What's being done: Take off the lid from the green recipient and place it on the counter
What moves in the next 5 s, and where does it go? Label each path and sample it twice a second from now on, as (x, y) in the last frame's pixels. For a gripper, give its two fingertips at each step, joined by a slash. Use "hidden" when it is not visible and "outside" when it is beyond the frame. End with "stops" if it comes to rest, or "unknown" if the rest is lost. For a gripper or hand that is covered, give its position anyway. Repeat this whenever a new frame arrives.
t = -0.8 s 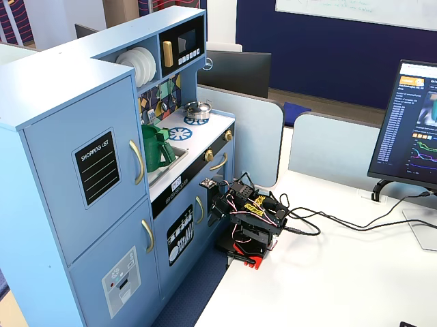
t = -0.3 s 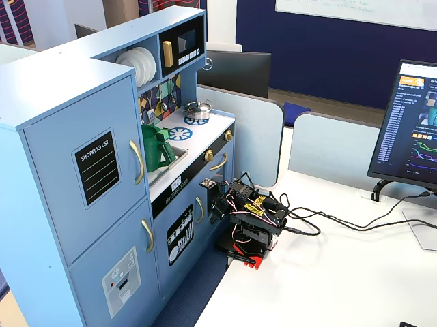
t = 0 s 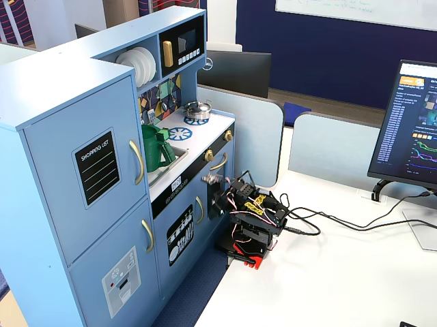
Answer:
green lid: (151, 132) (151, 132) (151, 132) (151, 132) (151, 132) (151, 127) (163, 117) (188, 110) (187, 124) (187, 136) (188, 137)
black robot gripper: (210, 220)/(208, 213) (182, 171)/(190, 160) (164, 146)/(177, 133) (156, 141)/(170, 129) (155, 138)/(166, 129) (155, 131)/(165, 124) (168, 121)/(178, 114) (194, 114)/(203, 108) (193, 128)/(203, 122) (191, 138)/(203, 134) (185, 141)/(203, 135)

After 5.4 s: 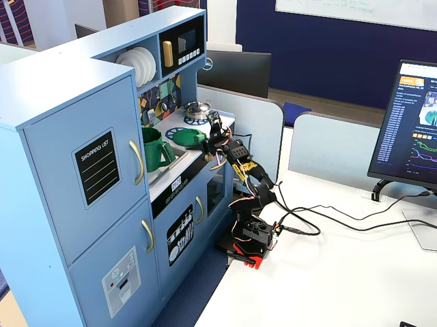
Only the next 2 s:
black robot gripper: (186, 148)/(204, 140) (191, 188)/(205, 181) (197, 222)/(206, 216) (207, 228)/(209, 226) (207, 228)/(209, 226)

